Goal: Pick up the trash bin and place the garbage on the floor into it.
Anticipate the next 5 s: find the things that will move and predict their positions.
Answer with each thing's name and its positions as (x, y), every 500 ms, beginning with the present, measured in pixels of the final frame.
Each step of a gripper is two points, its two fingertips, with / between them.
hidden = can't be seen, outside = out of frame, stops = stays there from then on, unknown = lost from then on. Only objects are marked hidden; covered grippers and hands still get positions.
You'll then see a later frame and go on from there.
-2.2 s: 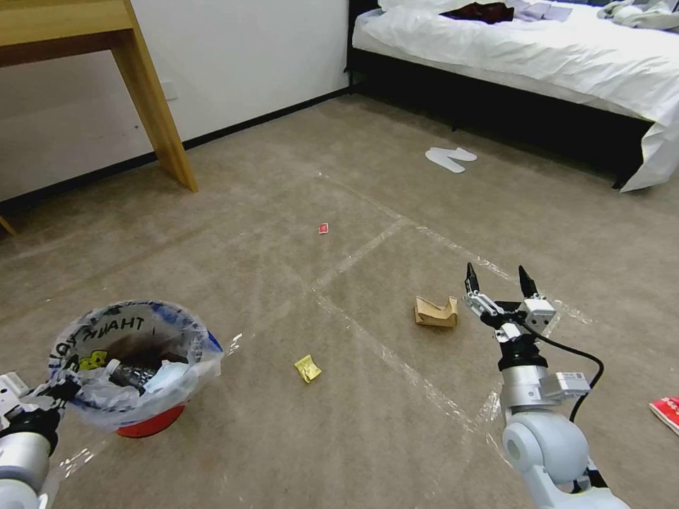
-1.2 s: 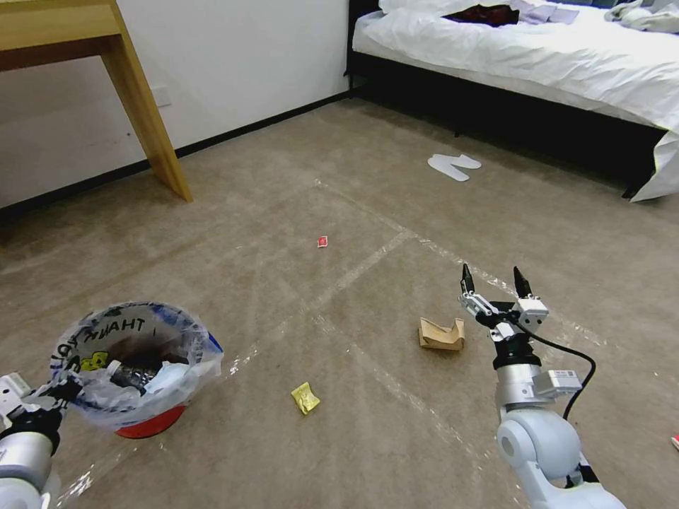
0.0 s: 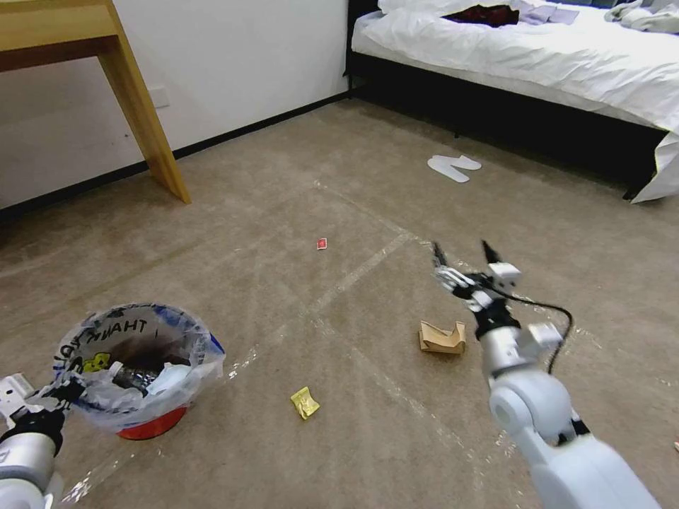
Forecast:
robot's right gripper: (483, 243)/(435, 244) (385, 264)/(345, 270) (328, 302)/(291, 315) (309, 335)/(273, 349) (316, 355)/(281, 369) (326, 374)/(292, 386) (323, 387)/(290, 401) (320, 391)/(287, 406) (312, 393)/(291, 403) (313, 392)/(301, 397) (310, 396)/(308, 397)

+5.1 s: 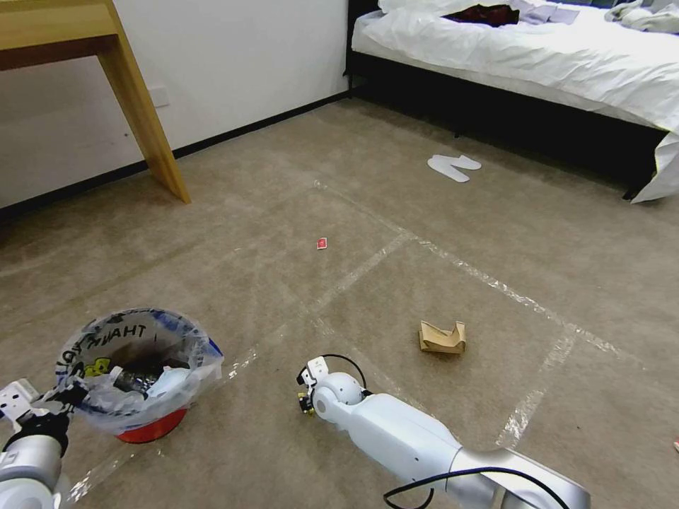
red trash bin with plastic liner: (140, 373) (143, 374) (146, 378) (153, 374) (157, 370) stops
gold foil wrapper: (308, 403) (311, 401) (318, 360) (279, 293) (188, 332) (163, 366) (160, 362) (156, 352) (152, 354) (150, 355) (149, 346)
robot's left gripper: (78, 368)/(81, 366) (83, 368)/(85, 366) (85, 371)/(88, 369) (92, 368)/(94, 366) (95, 362)/(98, 360) stops
robot's right gripper: (309, 397)/(309, 397) (313, 394)/(313, 394) (317, 361)/(317, 361) (319, 287)/(319, 287) (179, 315)/(179, 315) (166, 364)/(166, 364) (165, 357)/(165, 357) (159, 346)/(158, 346) (171, 336)/(155, 348) (187, 333)/(151, 366) (185, 302)/(158, 348)

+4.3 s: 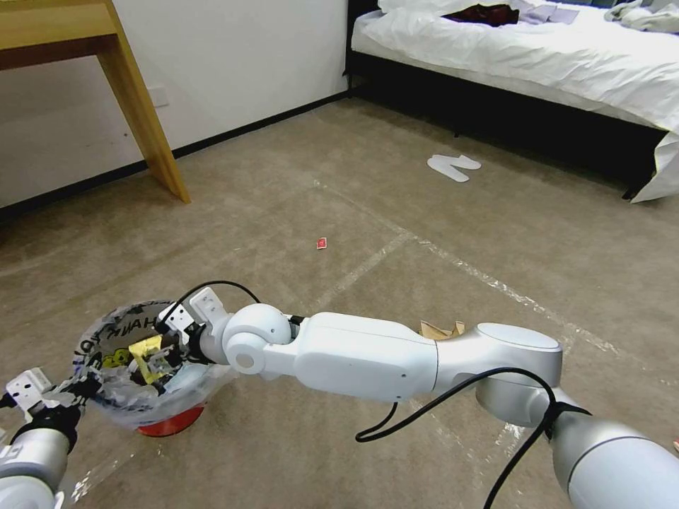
gold foil wrapper: (151, 358) (150, 350) (149, 341) (147, 340) (146, 340) (144, 338) (150, 338) (156, 356) (161, 374) (157, 375) (152, 375)
robot's left gripper: (97, 358)/(100, 357) (98, 358)/(100, 356) (96, 358)/(98, 356) (96, 358)/(99, 356) (94, 357)/(96, 356) (93, 358)/(96, 356) (94, 355)/(97, 353) (96, 354)/(98, 352) (96, 355)/(98, 354) (91, 355)/(94, 353) (83, 353)/(85, 352)
robot's right gripper: (178, 332)/(148, 356) (195, 310)/(164, 352) (168, 295)/(152, 345) (166, 305)/(151, 357) (169, 291)/(148, 341) (153, 290)/(148, 344) (146, 288)/(147, 340) (157, 303)/(148, 356) (193, 311)/(156, 353) (182, 228)/(131, 257) (436, 107)/(394, 99)

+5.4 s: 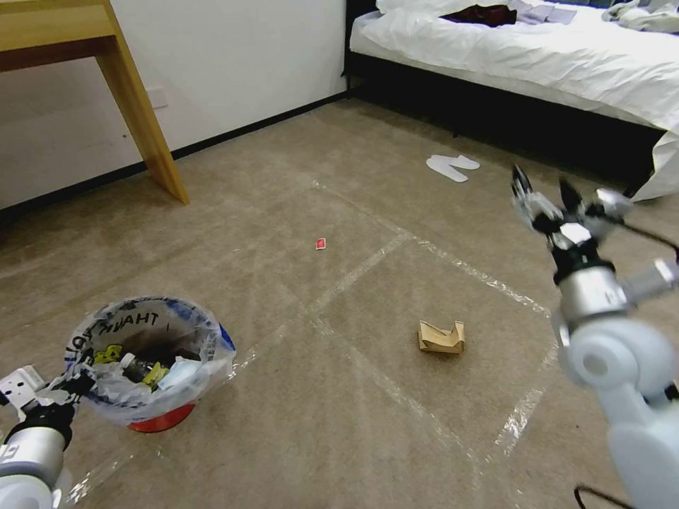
red trash bin with plastic liner: (151, 363) (156, 363) (156, 361) (156, 361) (156, 365) (156, 371) (155, 374) (149, 376) (142, 376) stops
gold foil wrapper: (155, 375) (161, 375) (162, 375) (161, 375) (161, 379) (161, 383) (160, 387) (155, 389) stops
brown paper bag: (442, 338) (442, 338) (442, 338) (444, 343) (446, 356) (448, 362) (448, 362) (448, 362) (448, 362) (452, 362) (456, 363)
robot's left gripper: (88, 354)/(91, 353) (96, 358)/(99, 356) (93, 355)/(95, 353) (94, 354)/(97, 353) (94, 357)/(97, 355) (96, 363)/(98, 361) (95, 365)/(98, 364) (85, 370)/(88, 368) (77, 370)/(80, 368) stops
robot's right gripper: (567, 185)/(521, 172) (579, 235)/(532, 218) (584, 240)/(528, 230) (577, 245)/(521, 236) (563, 249)/(510, 238) (498, 349)/(466, 316) (491, 397)/(464, 361) (462, 388)/(439, 357) (449, 373)/(427, 345) (451, 371)/(433, 346) (447, 369)/(441, 359)

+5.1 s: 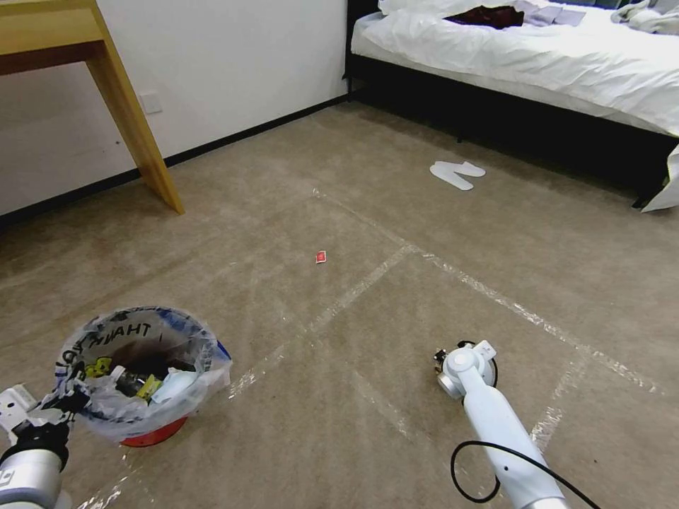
red trash bin with plastic liner: (143, 374) (149, 372) (158, 368) (157, 364) (157, 361) stops
gold foil wrapper: (150, 388) (155, 385) (163, 383) hidden hidden hidden (164, 375) stops
brown paper bag: (456, 364) (432, 271) (272, 221) (126, 344) (114, 360) (133, 338) (147, 326) (152, 324) (154, 326) (157, 328) (161, 333)
robot's left gripper: (79, 368)/(82, 366) (83, 364)/(86, 362) (95, 358)/(98, 356) (95, 354)/(98, 353) (98, 350)/(101, 348) stops
robot's right gripper: (448, 366)/(443, 359) (443, 275)/(443, 275) (261, 239)/(261, 239) (137, 382)/(137, 382) (136, 387)/(136, 387) (147, 365)/(146, 365) (162, 355)/(162, 355) (166, 349)/(165, 349) (173, 339)/(163, 346) (180, 331)/(143, 361) (186, 323)/(139, 363)

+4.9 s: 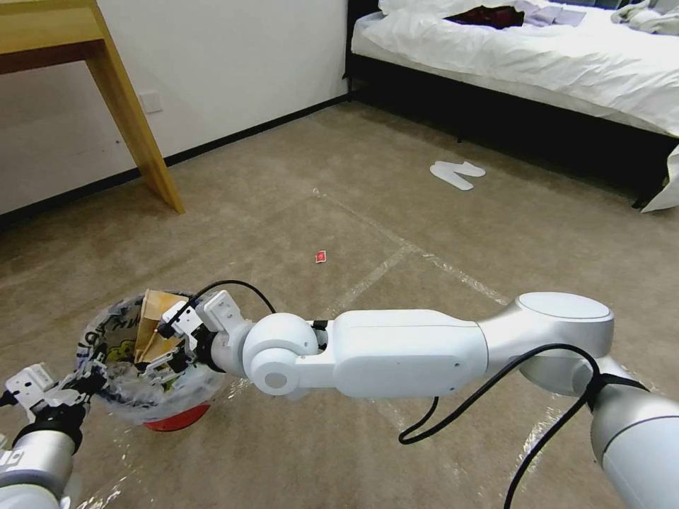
red trash bin with plastic liner: (162, 360) (160, 361) (150, 361) (146, 360) (141, 359) stops
gold foil wrapper: (168, 375) (163, 378) (146, 375) (142, 375) (138, 375) stops
brown paper bag: (161, 329) (162, 348) (154, 347) (150, 346) stops
robot's left gripper: (102, 349)/(104, 348) (100, 351)/(102, 349) (87, 351)/(90, 349) (76, 350)/(78, 348) stops
robot's right gripper: (186, 325)/(139, 365) (176, 327)/(123, 368) (279, 147)/(225, 151) (591, 78)/(538, 65) (636, 222)/(567, 214) (586, 251)/(526, 242) (574, 251)/(515, 243) (561, 254)/(504, 247) (554, 254)/(497, 248) (551, 254)/(495, 248) (542, 256)/(487, 249)

